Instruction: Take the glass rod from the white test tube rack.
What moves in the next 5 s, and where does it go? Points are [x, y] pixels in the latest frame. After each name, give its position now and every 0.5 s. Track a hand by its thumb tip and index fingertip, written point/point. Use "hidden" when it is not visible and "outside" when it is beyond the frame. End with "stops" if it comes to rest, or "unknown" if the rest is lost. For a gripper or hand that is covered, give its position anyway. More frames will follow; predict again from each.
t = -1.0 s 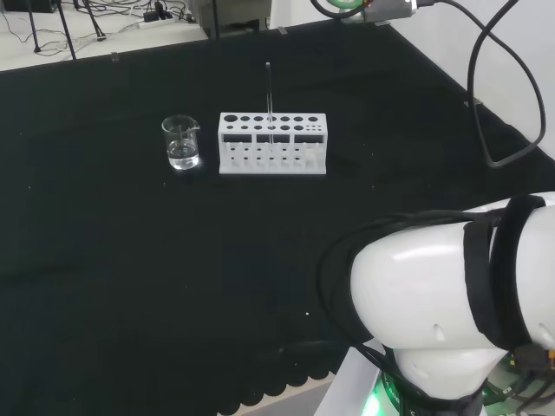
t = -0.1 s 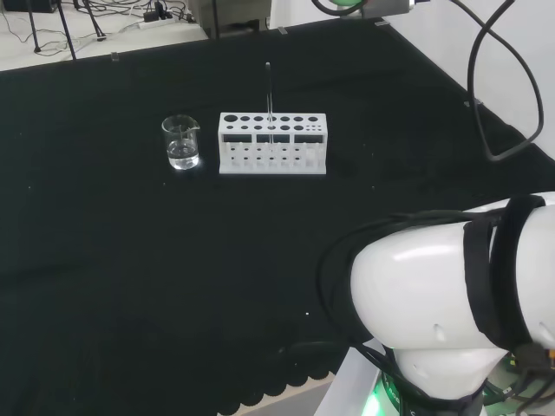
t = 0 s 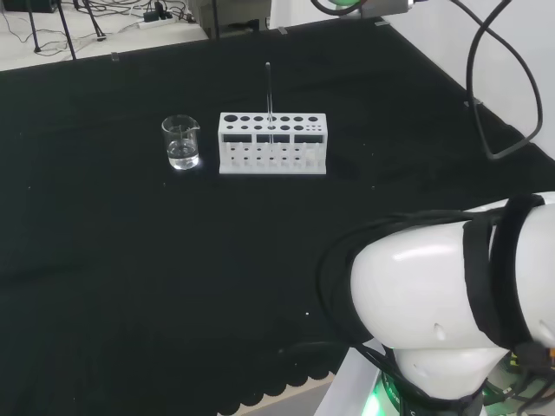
white robot hand: outside outside outside [246, 3]/[265, 0] [253, 12]/[273, 9] [259, 21]/[281, 19] [263, 33]/[287, 29] [257, 54]/[284, 46] [254, 70]/[282, 58] [254, 81]/[282, 68] [258, 87]/[282, 75]

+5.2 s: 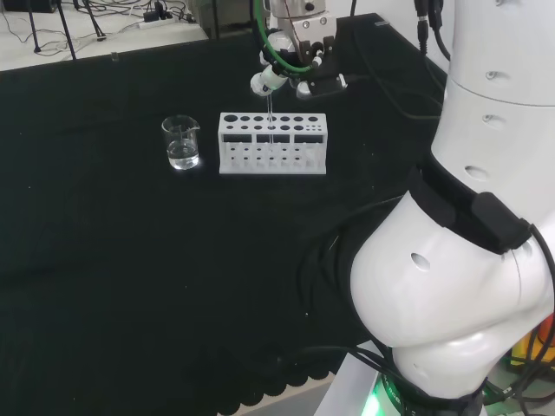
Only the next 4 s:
clear glass rod: [271, 112] [271, 112] [271, 112] [270, 112] [270, 112] [268, 112] [270, 111] [272, 92] [273, 83]
white robot hand: [259, 88]/[282, 76] [259, 90]/[280, 78] [261, 83]/[274, 75] [262, 82]/[270, 76] [260, 88]/[268, 80] [259, 82]/[268, 77] [265, 84]/[263, 87] [270, 66]/[266, 69] [274, 57]/[268, 59]

